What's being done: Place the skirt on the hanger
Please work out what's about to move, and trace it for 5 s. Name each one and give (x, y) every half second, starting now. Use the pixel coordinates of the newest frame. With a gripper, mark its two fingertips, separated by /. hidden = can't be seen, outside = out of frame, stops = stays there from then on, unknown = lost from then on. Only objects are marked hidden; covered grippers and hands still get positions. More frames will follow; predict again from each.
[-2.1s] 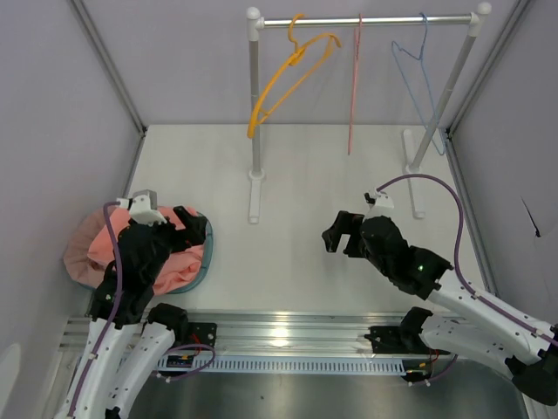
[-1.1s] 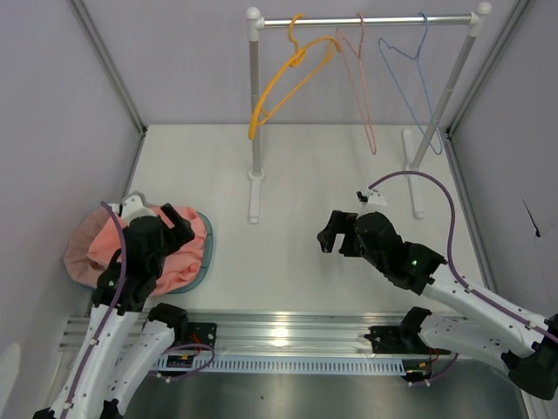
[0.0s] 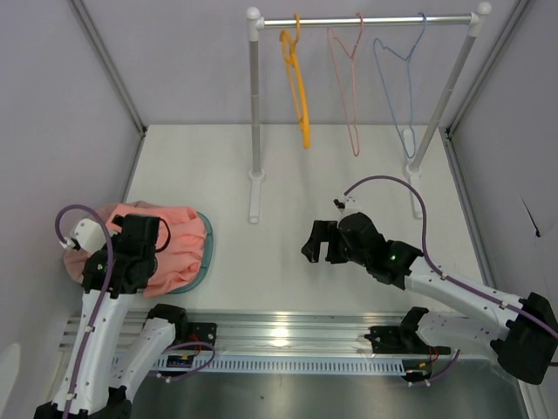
salmon pink skirt: (153, 248) (153, 248) (168, 244) (217, 231) (266, 236) (312, 276) (312, 276) (312, 276) (312, 276) (312, 276) (310, 257)
blue wire hanger: (398, 92) (409, 88) (397, 91) (397, 91) (397, 90) (399, 87) (407, 92) (398, 86) (400, 86) (404, 88) (411, 91)
robot's left gripper: (119, 270)/(137, 238) (116, 279)/(130, 251) (126, 214)/(126, 214) (184, 150)/(184, 150) (273, 179)/(273, 179) (311, 270)/(315, 271) (278, 250)/(293, 250) (229, 283)/(245, 271) (231, 287)/(246, 272) (238, 282)/(253, 266) (249, 257)/(249, 257)
robot's right gripper: (303, 249)/(330, 248) (302, 252)/(329, 250) (300, 248)/(327, 246) (312, 204)/(341, 205) (342, 180)/(371, 184) (337, 224)/(364, 229) (318, 242)/(345, 241) (266, 238)/(290, 223) (252, 257)/(273, 240) (269, 247)/(275, 243) (290, 228)/(290, 228)

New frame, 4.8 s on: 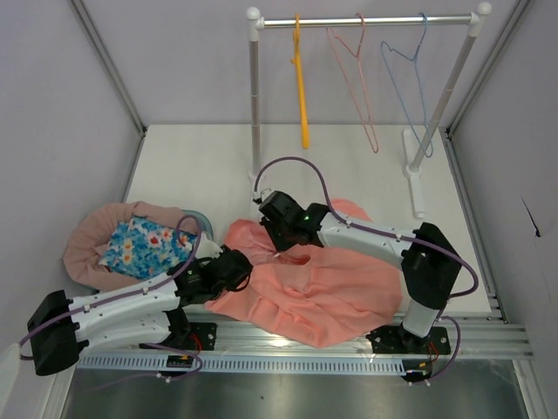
salmon pink skirt: (312, 276) (307, 235) (309, 225) (314, 235) (316, 239) (316, 240) (323, 230) stops
robot's left gripper: (244, 271)/(250, 265) (262, 206)/(262, 206) (277, 213)/(277, 213) (277, 277)/(277, 277) (274, 279)/(282, 279) (272, 290)/(272, 290) (275, 263)/(275, 263) (273, 263)/(275, 263) (264, 262)/(274, 262) (261, 252)/(272, 253) (259, 250)/(270, 252)
robot's right gripper: (277, 244)/(278, 243) (316, 191)/(317, 191) (349, 202)/(350, 202) (350, 256)/(350, 256) (350, 271)/(351, 271) (349, 269)/(352, 269) (348, 263)/(351, 263) (347, 265)/(354, 267) (339, 255)/(357, 259) (363, 160)/(382, 161) (414, 68)/(438, 72)

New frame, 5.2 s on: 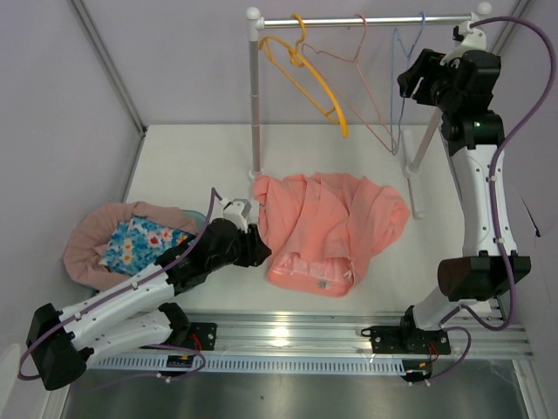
blue wire hanger: (399, 86) (407, 92) (405, 87) (402, 84) (416, 90) (427, 118) (379, 219) (364, 250) (363, 257) stops
robot's left gripper: (259, 249)/(270, 251) (259, 249)/(269, 251) (258, 251)/(268, 252) (257, 251)/(268, 253) (257, 251)/(267, 253) (259, 251)/(269, 253) (276, 271)/(282, 273) (285, 280)/(291, 282) (291, 271)/(298, 273) stops
robot's right gripper: (400, 77)/(422, 81) (403, 80)/(417, 83) (401, 79)/(413, 81) (405, 83)/(405, 83) (417, 73)/(417, 73) (426, 116)/(426, 116) (374, 229)/(374, 229) (365, 252)/(365, 252) (366, 257)/(366, 257) stops

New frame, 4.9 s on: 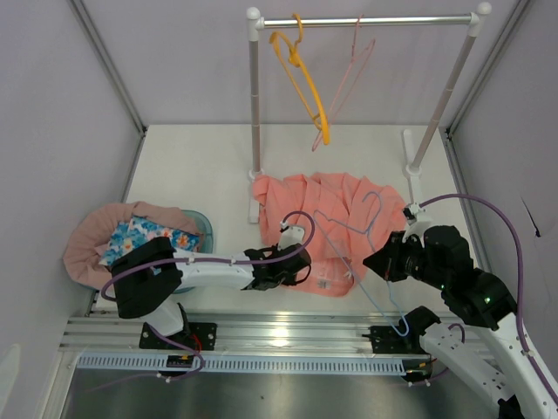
blue wire hanger: (362, 260) (362, 264) (353, 272) (347, 286) (340, 290) (330, 290) (324, 288) (321, 290) (318, 290) (316, 288) (314, 285)
robot's left gripper: (287, 270)/(294, 272) (293, 269)/(293, 269) (279, 255)/(279, 255) (278, 259)/(278, 259) (274, 258)/(274, 258) (268, 251)/(268, 251) (266, 251)/(266, 251) (264, 252)/(264, 252) (262, 253)/(262, 253) (264, 252)/(264, 252) (273, 252)/(273, 252)
robot's right gripper: (365, 260)/(365, 260) (365, 264)/(365, 264) (358, 272)/(358, 272) (350, 286)/(350, 286) (347, 288)/(347, 288) (335, 291)/(335, 291) (327, 288)/(327, 288) (324, 291)/(324, 291) (318, 292)/(318, 292) (316, 291)/(316, 291) (312, 286)/(312, 286)

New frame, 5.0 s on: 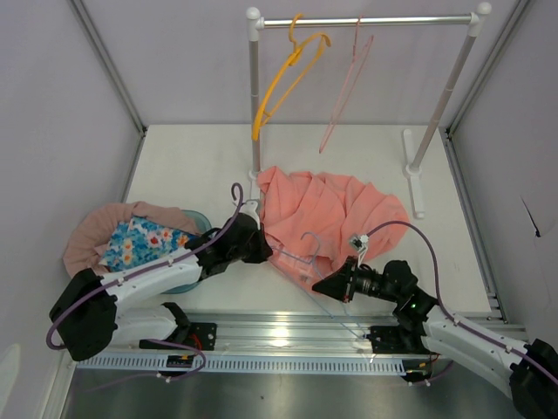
blue wire hanger: (314, 285) (314, 285) (314, 285) (314, 275) (310, 266) (307, 261) (303, 258) (302, 257) (302, 257) (298, 253) (296, 247)
robot's left gripper: (272, 252)/(272, 252) (279, 256)/(279, 256) (288, 267)/(288, 267) (280, 267)/(287, 268) (276, 262)/(288, 265) (270, 258)/(287, 262) (257, 256)/(284, 259) (281, 224)/(306, 225) (297, 231)/(312, 233) (303, 230)/(303, 230) (297, 219)/(297, 219)
robot's right gripper: (312, 286)/(312, 286) (311, 285)/(311, 285) (312, 288)/(312, 288) (314, 278)/(314, 278) (316, 259)/(316, 259) (318, 258)/(318, 258) (313, 250)/(313, 250) (307, 252)/(307, 252) (306, 255)/(306, 255) (307, 256)/(315, 251) (319, 248)/(333, 243)

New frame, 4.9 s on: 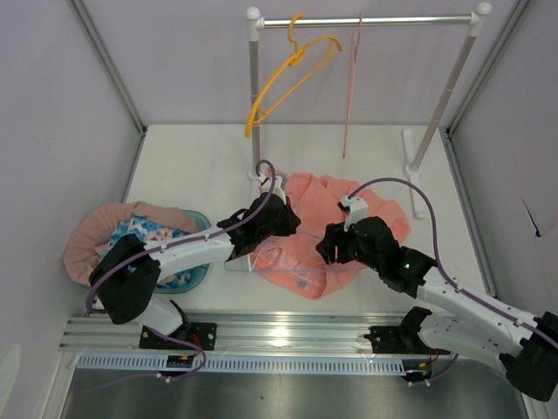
blue wire hanger: (296, 247) (296, 244) (296, 244) (294, 244) (294, 246) (295, 247) (293, 248) (290, 250) (290, 257) stops
robot's left gripper: (298, 220)/(298, 220) (297, 217)/(297, 217) (298, 215)/(298, 215) (297, 214)/(297, 214) (295, 220)/(295, 220) (296, 220)/(296, 220) (295, 219)/(295, 219) (278, 226)/(278, 226) (283, 234)/(283, 234) stops
robot's right gripper: (317, 247)/(333, 241) (307, 289)/(315, 284) (323, 282)/(336, 280) (354, 276)/(354, 276) (357, 279)/(359, 279) (327, 278)/(338, 278) (350, 274)/(360, 276) (363, 274)/(366, 275) (350, 273)/(359, 275) (347, 276)/(355, 277) (347, 283)/(355, 284)

